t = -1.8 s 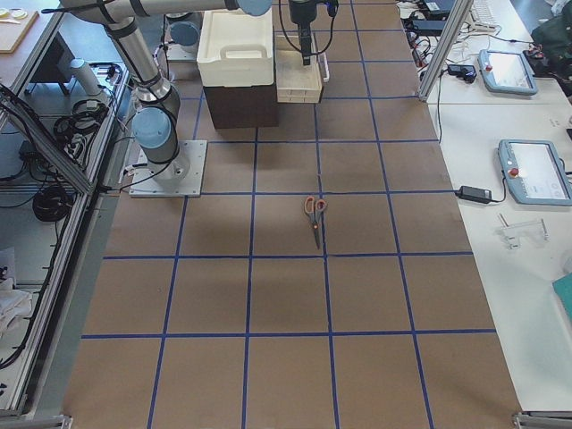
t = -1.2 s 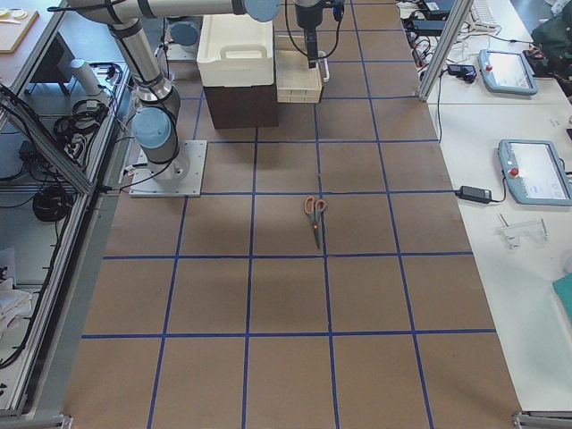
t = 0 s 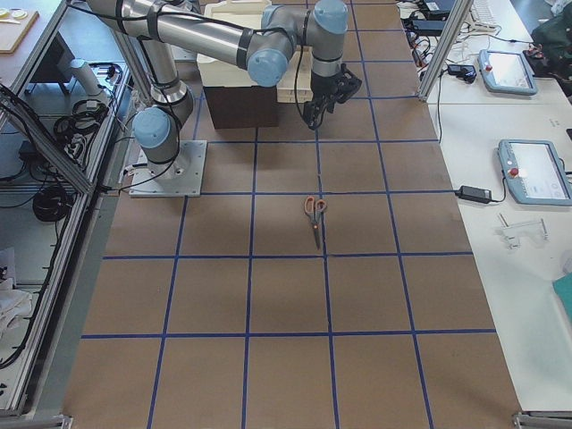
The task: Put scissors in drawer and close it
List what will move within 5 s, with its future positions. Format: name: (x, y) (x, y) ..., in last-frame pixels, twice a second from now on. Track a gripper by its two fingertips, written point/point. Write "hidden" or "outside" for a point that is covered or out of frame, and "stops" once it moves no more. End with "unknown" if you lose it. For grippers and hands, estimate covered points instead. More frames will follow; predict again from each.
robot's right gripper: (330, 112)/(313, 127) (333, 167)/(309, 177) (340, 204)/(316, 208) (333, 212)/(312, 214) (334, 217)/(313, 220) (331, 217)/(313, 220) (330, 217)/(314, 219) (326, 216)/(313, 218) stops

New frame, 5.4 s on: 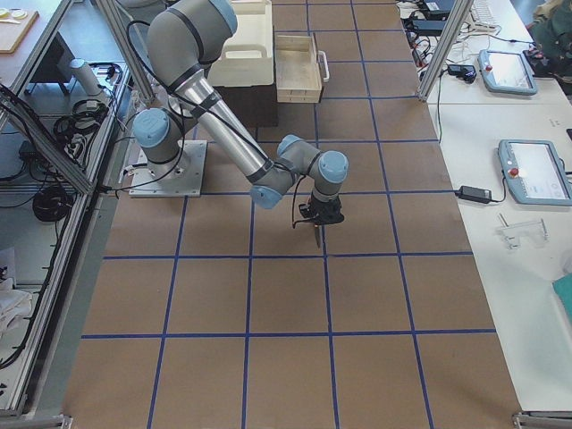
orange-handled scissors: (316, 217) (318, 216) (320, 215) (323, 175) (326, 132) (325, 94) (314, 70) (306, 53) (303, 56) (300, 58) (297, 60)
robot's right gripper: (322, 219)/(310, 221) (321, 219)/(312, 220) (324, 217)/(315, 218) (331, 197)/(323, 198) (334, 141)/(325, 143) (328, 90)/(320, 91) (315, 61)/(307, 62) (309, 55)/(302, 56) (305, 58)/(298, 58) (302, 60)/(295, 60) (298, 63)/(291, 63)

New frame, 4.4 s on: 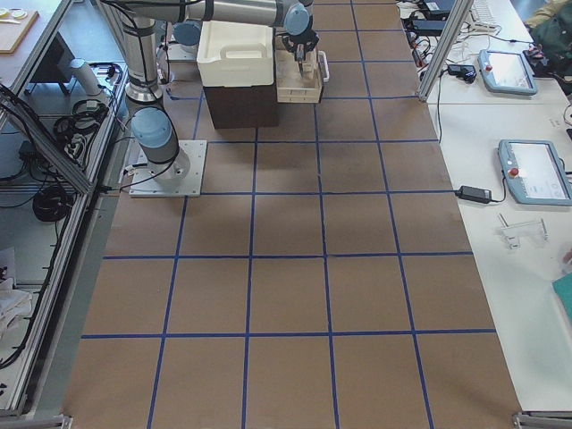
robot's left gripper: outside outside outside outside outside outside outside outside outside outside (318, 3)/(315, 14)
robot's right gripper: (303, 59)/(296, 60) (299, 63)/(291, 63) (297, 65)/(290, 65) (295, 65)/(288, 65) (296, 62)/(289, 62) (299, 62)/(285, 61) (309, 50)/(287, 52) (318, 50)/(296, 55) (329, 65)/(310, 76) (330, 68)/(319, 85) (322, 57)/(318, 75)

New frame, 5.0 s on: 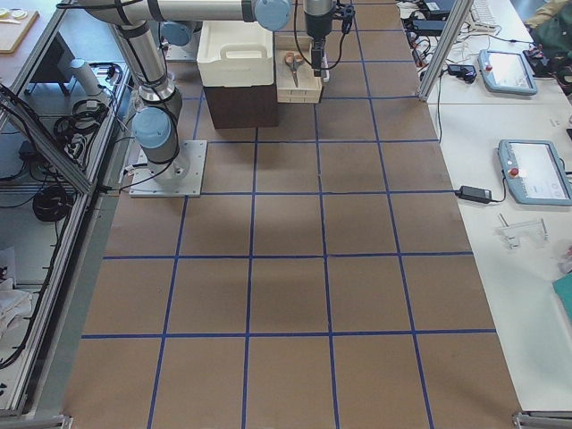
orange-handled scissors: (293, 66) (293, 66) (293, 66) (293, 66) (293, 66) (293, 66) (290, 66) (286, 66) (281, 66) (276, 66) hidden
wooden drawer with white handle: (299, 69) (299, 69) (299, 69) (299, 69) (299, 69) (299, 69) (295, 69) (289, 69) (283, 69) (278, 69) (274, 69)
robot's left gripper: (317, 3)/(315, 14) (332, 19)/(330, 30) (338, 40)/(338, 50) (335, 56)/(339, 67) (328, 57)/(334, 69) (322, 55)/(328, 67) (318, 51)/(324, 64) (313, 50)/(319, 63) (309, 49)/(315, 63) (303, 50)/(309, 64) (295, 51)/(301, 65)

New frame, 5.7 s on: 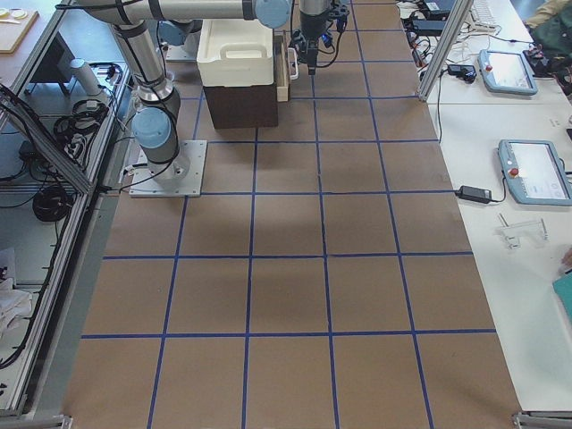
robot's left gripper: (287, 51)/(292, 65) (283, 50)/(289, 66) (280, 49)/(285, 64) (279, 48)/(283, 64) (277, 49)/(281, 65) (275, 48)/(279, 64) (280, 47)/(285, 62) (300, 41)/(306, 55) (323, 10)/(327, 22) outside outside

